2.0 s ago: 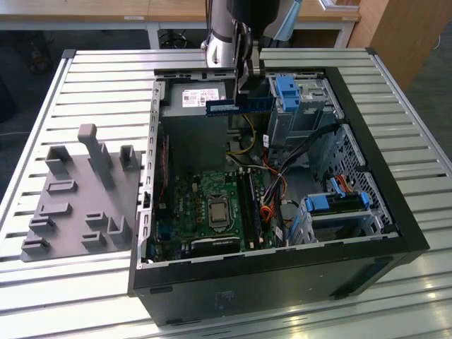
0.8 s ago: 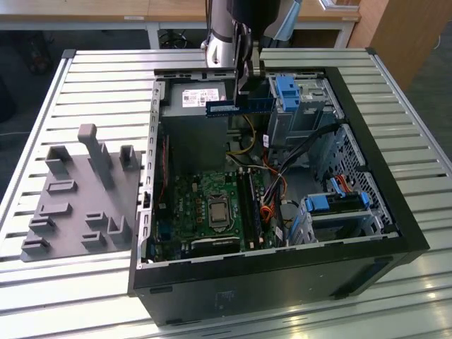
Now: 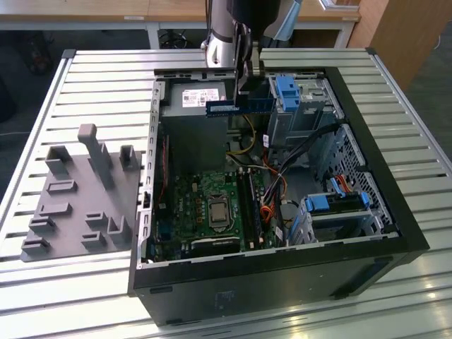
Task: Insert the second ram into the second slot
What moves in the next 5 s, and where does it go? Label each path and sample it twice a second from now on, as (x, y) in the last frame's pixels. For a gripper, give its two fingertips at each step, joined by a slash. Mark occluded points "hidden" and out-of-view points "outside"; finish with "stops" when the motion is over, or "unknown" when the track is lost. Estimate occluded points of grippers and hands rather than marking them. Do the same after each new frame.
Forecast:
blue RAM stick: (240, 107) (240, 108) (240, 108) (241, 108) (241, 109) (242, 112) (242, 115) (243, 118) (244, 122) stops
black robot gripper: (241, 106)/(242, 102) (241, 106)/(242, 103) (240, 107)/(242, 103) (240, 107)/(242, 103) (240, 107)/(242, 104) (241, 111)/(242, 107) (241, 114)/(243, 110) (242, 117)/(243, 113) (242, 120)/(244, 117) stops

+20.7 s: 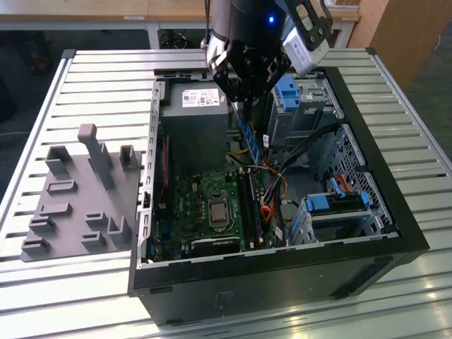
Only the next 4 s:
blue RAM stick: (245, 126) (245, 126) (246, 127) (246, 127) (246, 129) (247, 132) (247, 135) stops
black robot gripper: (242, 121)/(248, 119) (243, 121)/(248, 120) (243, 121)/(249, 120) (243, 121)/(249, 121) (243, 123)/(249, 122) (244, 126)/(250, 125) (244, 128)/(250, 127) stops

